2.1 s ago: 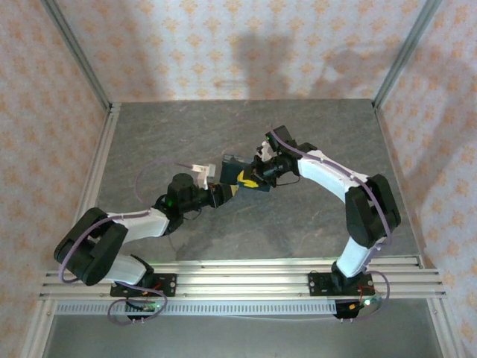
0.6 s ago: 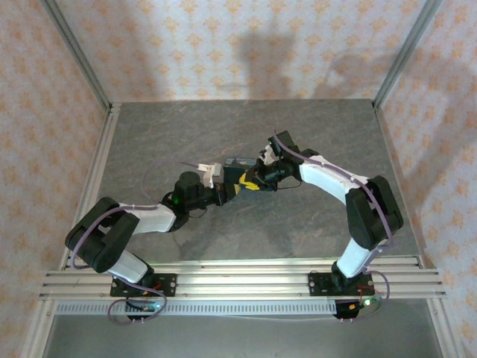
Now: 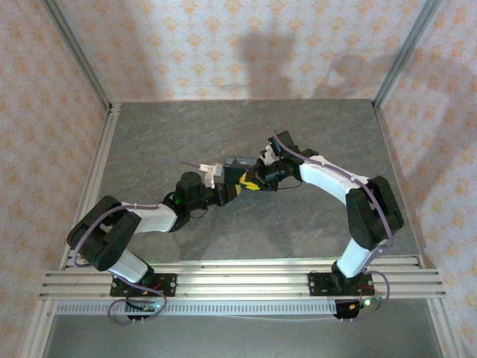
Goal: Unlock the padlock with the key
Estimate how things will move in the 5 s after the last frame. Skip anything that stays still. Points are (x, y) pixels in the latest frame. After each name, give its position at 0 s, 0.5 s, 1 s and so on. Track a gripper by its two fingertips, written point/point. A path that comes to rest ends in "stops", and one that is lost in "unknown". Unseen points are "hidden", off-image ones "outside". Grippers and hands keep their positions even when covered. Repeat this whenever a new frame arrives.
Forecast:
robot's left gripper: (239, 188)/(240, 188) (240, 188)/(240, 188) (242, 191)/(242, 191) (242, 197)/(242, 197) (244, 199)/(244, 199) (229, 188)/(237, 194) (233, 190)/(238, 192) (239, 188)/(242, 189) (239, 187)/(240, 187) (240, 189)/(240, 189) (242, 192)/(242, 192)

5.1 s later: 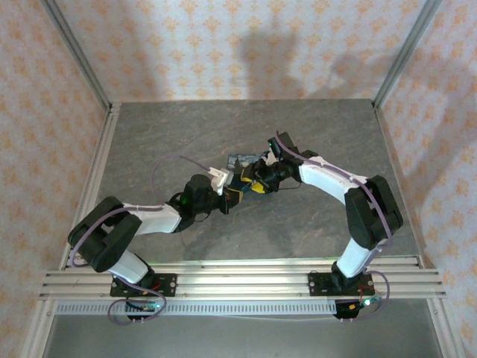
blue Starry Night tin box: (251, 173) (249, 175) (247, 178) (242, 180) (241, 180) (239, 181) (237, 183) (236, 183) (233, 181) (230, 181) (222, 181)
robot's left gripper: (241, 193)/(242, 193) (237, 196)/(237, 196) (234, 202)/(234, 202) (230, 205)/(230, 205) (230, 206)/(230, 206) (231, 204)/(231, 204) (227, 202)/(227, 202) (224, 200)/(224, 200) (221, 199)/(221, 199) (215, 200)/(215, 200) (198, 200)/(198, 200)
robot's right gripper: (243, 179)/(252, 187) (246, 179)/(257, 188) (249, 185)/(260, 193) (253, 185)/(265, 192) (254, 184)/(266, 192) (254, 185)/(266, 191) (258, 184)/(269, 191) (261, 187)/(272, 194) (261, 186)/(272, 193) (260, 187)/(270, 194) (258, 174)/(268, 181)

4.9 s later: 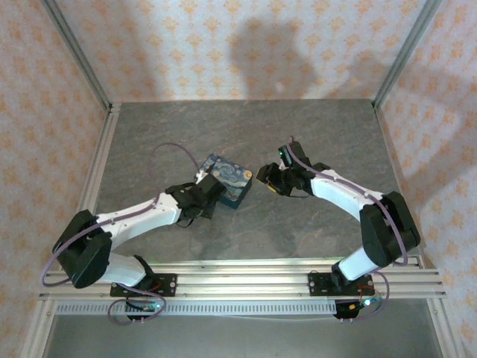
blue Starry Night tin box: (224, 181) (214, 180) (213, 179) (212, 178) (210, 180) (210, 180) (209, 180) (208, 181) (207, 182) (206, 182) (204, 183)
robot's left gripper: (202, 202)/(202, 202) (188, 191)/(188, 191) (186, 197)/(186, 197) (188, 194)/(188, 194) (185, 199)/(185, 199) (186, 200)/(186, 200) (187, 205)/(187, 204) (186, 203)/(186, 203) (181, 201)/(182, 201) stops
robot's right gripper: (259, 178)/(269, 185) (254, 172)/(264, 179) (251, 175)/(261, 182) (249, 175)/(259, 181) (248, 173)/(258, 180) (247, 174)/(257, 181) (246, 174)/(256, 181) (246, 174)/(255, 181) (239, 177)/(249, 184) (227, 181)/(236, 186) (227, 182)/(236, 187)

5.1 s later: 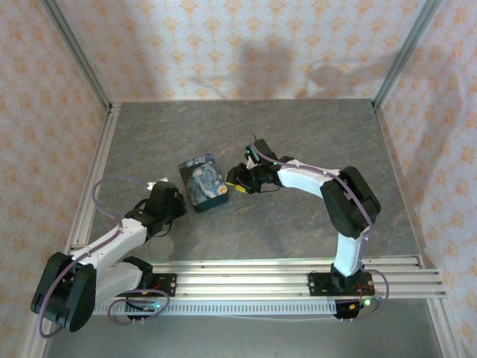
small blue padlock: hidden hidden hidden hidden hidden hidden hidden hidden (169, 176) (201, 168) (261, 170)
robot's left gripper: (179, 203)/(179, 203) (179, 201)/(179, 201) (177, 202)/(177, 202) (177, 204)/(177, 204) (176, 201)/(176, 201) (177, 202)/(177, 202) (177, 198)/(177, 198) (177, 192)/(177, 192) (169, 187)/(169, 187) (198, 177)/(198, 177) (262, 174)/(262, 174)
robot's right gripper: (227, 182)/(236, 187) (229, 180)/(238, 185) (229, 180)/(238, 185) (230, 182)/(239, 187) (230, 182)/(238, 187) (230, 182)/(238, 187) (230, 182)/(238, 187) (231, 180)/(240, 185) (235, 178)/(243, 183) (257, 167)/(265, 173) (286, 181)/(295, 187)

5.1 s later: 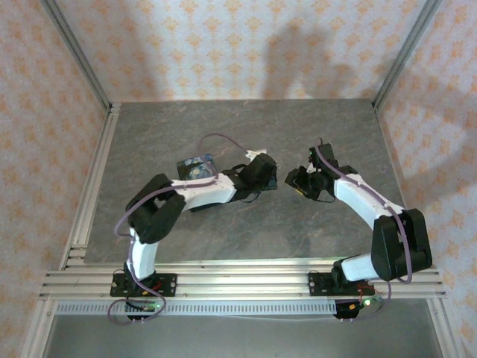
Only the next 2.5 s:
small blue padlock: (274, 171) hidden (274, 183) stops
robot's left gripper: (271, 177)/(271, 177) (269, 182)/(276, 182) (253, 154)/(268, 156) (162, 139)/(190, 139) (129, 169)/(154, 162) (135, 172)/(159, 166)
robot's right gripper: (288, 182)/(296, 188) (290, 183)/(299, 190) (306, 166)/(322, 175) (338, 161)/(365, 174) (342, 172)/(367, 185) (334, 165)/(359, 176)

